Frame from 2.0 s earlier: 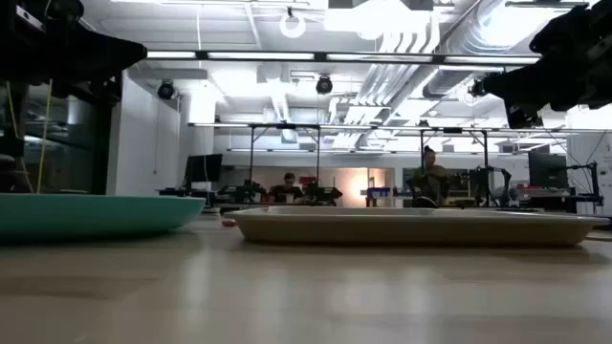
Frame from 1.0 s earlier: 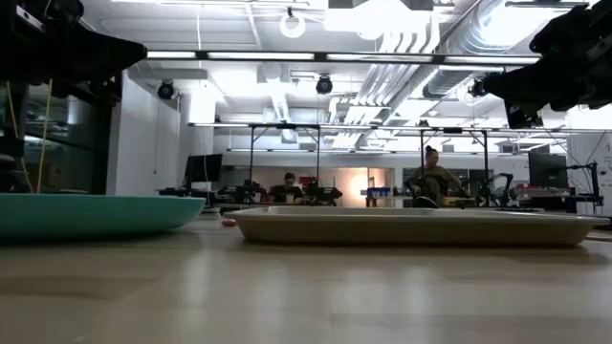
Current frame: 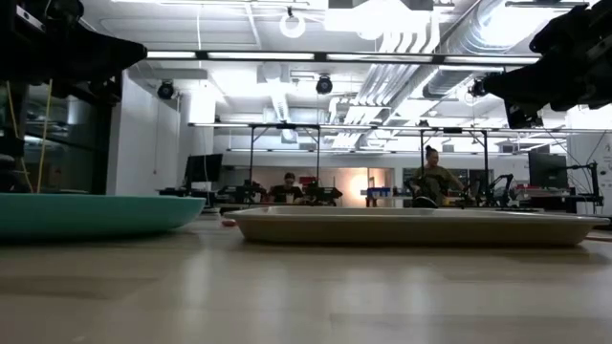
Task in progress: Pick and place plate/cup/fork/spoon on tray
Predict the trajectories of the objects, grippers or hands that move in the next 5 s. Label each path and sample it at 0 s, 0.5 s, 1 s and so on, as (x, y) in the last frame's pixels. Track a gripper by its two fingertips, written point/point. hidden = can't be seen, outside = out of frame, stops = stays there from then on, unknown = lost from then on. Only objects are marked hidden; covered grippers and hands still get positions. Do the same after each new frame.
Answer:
robot's left gripper: (145, 50)/(145, 50) (145, 51)/(145, 50) (145, 51)/(145, 50) (145, 51)/(145, 50) (144, 27)/(144, 26) outside (212, 64)/(209, 44) (252, 143)/(234, 139) (298, 102)/(298, 101) (270, 20)/(270, 20) (264, 49)/(264, 49)
robot's right gripper: (484, 87)/(484, 87) (484, 87)/(484, 87) (484, 87)/(484, 87) (484, 87)/(484, 87) (484, 87)/(484, 87) (484, 87)/(484, 87) (484, 87)/(484, 87) (484, 87)/(484, 87) (484, 87)/(484, 87) outside (426, 104)/(426, 104)

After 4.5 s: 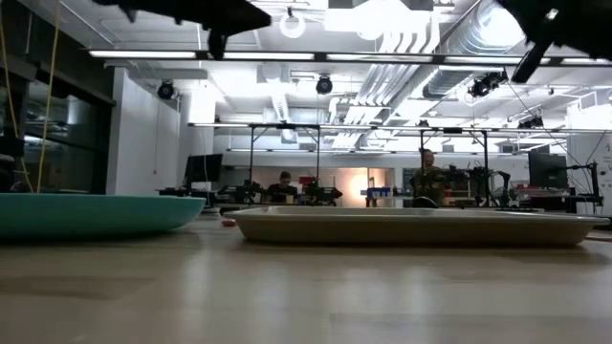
beige rectangular tray: (415, 226) (415, 226) (415, 226) (415, 226) (427, 225) (404, 221) (381, 219) (363, 220) (349, 221) stops
teal round plate: (78, 216) (78, 216) (78, 216) (78, 216) (78, 216) (78, 216) (71, 216) (59, 216) (50, 216) stops
robot's left gripper: (270, 20)/(270, 20) (264, 49)/(264, 49) (309, 123)/(309, 123) (333, 186)/(333, 186) (302, 209)/(302, 209) (274, 221)/(274, 221) (275, 224)/(275, 224) (358, 206)/(358, 206) (371, 89)/(371, 89) (273, 24)/(273, 24) (178, 110)/(159, 104)
robot's right gripper: outside (426, 104)/(426, 104) (461, 186)/(461, 186) (452, 226)/(452, 226) (469, 243)/(469, 243) (496, 238)/(496, 238) (495, 233)/(495, 233) (452, 221)/(452, 221) (436, 164)/(436, 164) (436, 144)/(436, 144) (433, 144)/(433, 144)

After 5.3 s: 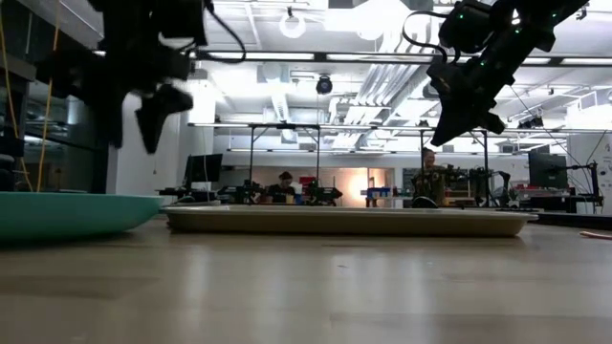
teal round plate: (50, 216) (50, 216) (50, 216) (47, 216) (42, 210) (46, 149) (123, 13) (263, 10) (354, 44) (352, 129) (351, 183)
robot's left gripper: (148, 154)/(119, 150) (130, 192)/(98, 190) (116, 217)/(84, 217) (104, 223)/(88, 223) (102, 213)/(102, 213) (92, 152)/(91, 152) (188, 35)/(188, 35) (274, 27)/(274, 27) (307, 64)/(307, 64) (288, 124)/(288, 124) (285, 182)/(285, 182)
robot's right gripper: (433, 144)/(433, 144) (434, 145)/(434, 145) (434, 145)/(434, 145) (434, 145)/(434, 145) (434, 145)/(434, 145) (434, 145)/(434, 145) (432, 143)/(432, 143) (396, 89)/(396, 89) (414, 25)/(414, 25) (424, 24)/(424, 24) (412, 42)/(412, 42)

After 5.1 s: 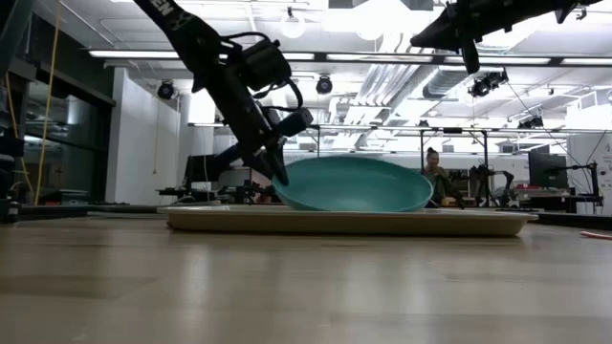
teal round plate: (352, 185) (348, 197) (348, 204) stops
robot's left gripper: (285, 185)/(285, 185) (279, 192)/(283, 190) (273, 193)/(287, 188) (278, 131)/(290, 122) outside outside stops
robot's right gripper: (411, 44)/(411, 44) (412, 47)/(412, 47) (412, 47)/(412, 47) (412, 46)/(412, 46) (404, 14)/(404, 16) outside/(392, 9) outside outside outside outside outside

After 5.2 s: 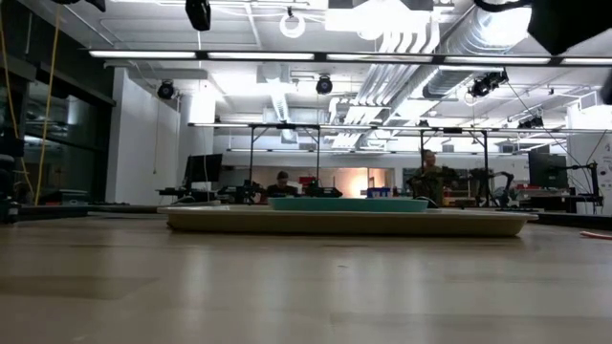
blue translucent cup: hidden (516, 31) hidden hidden hidden hidden hidden hidden hidden (587, 153) (580, 160)
robot's right gripper: outside (521, 21)/(521, 22) outside outside outside outside outside outside outside (592, 127)/(591, 128) (582, 140)/(581, 141)

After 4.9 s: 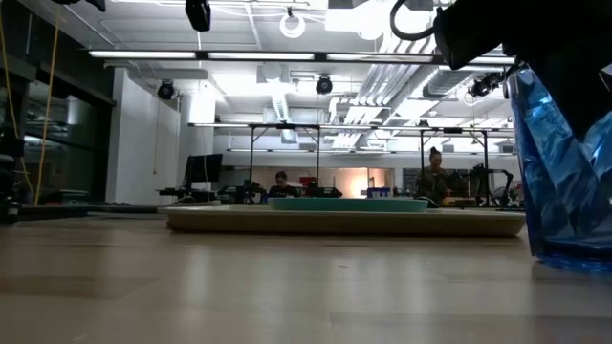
blue translucent cup: (580, 160) (581, 162) (574, 160) (571, 160) (571, 160) (571, 160) (571, 160) (555, 134) (453, 110) (433, 150) (418, 176)
robot's right gripper: (582, 140)/(581, 141) (585, 136)/(578, 143) (530, 127)/(522, 139) (583, 91)/(564, 119) (490, 69)/(483, 102) (521, 71)/(480, 105) (542, 126)/(496, 146) (502, 136)/(500, 137) (435, 97)/(435, 97) (438, 132)/(438, 132) (424, 161)/(424, 161)

